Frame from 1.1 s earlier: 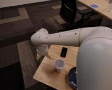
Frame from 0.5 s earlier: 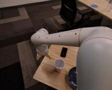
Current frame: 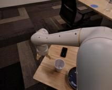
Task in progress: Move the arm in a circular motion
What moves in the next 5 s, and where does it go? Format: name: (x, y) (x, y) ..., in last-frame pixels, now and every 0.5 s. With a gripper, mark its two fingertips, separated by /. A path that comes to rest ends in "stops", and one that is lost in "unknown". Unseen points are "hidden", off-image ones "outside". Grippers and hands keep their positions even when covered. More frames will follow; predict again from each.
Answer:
robot gripper with yellow fingers: (38, 60)/(50, 59) (38, 60)/(50, 59) (38, 60)/(50, 59) (38, 60)/(50, 59) (38, 60)/(50, 59) (38, 60)/(50, 59) (38, 60)/(50, 59) (39, 59)/(52, 59) (44, 53)/(55, 51) (53, 47)/(64, 46) (68, 46)/(79, 46)

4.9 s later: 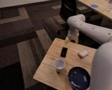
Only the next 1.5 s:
robot gripper with yellow fingers: (66, 45)/(77, 44) (72, 55)/(85, 55) (61, 70)/(76, 69) (42, 75)/(56, 68)

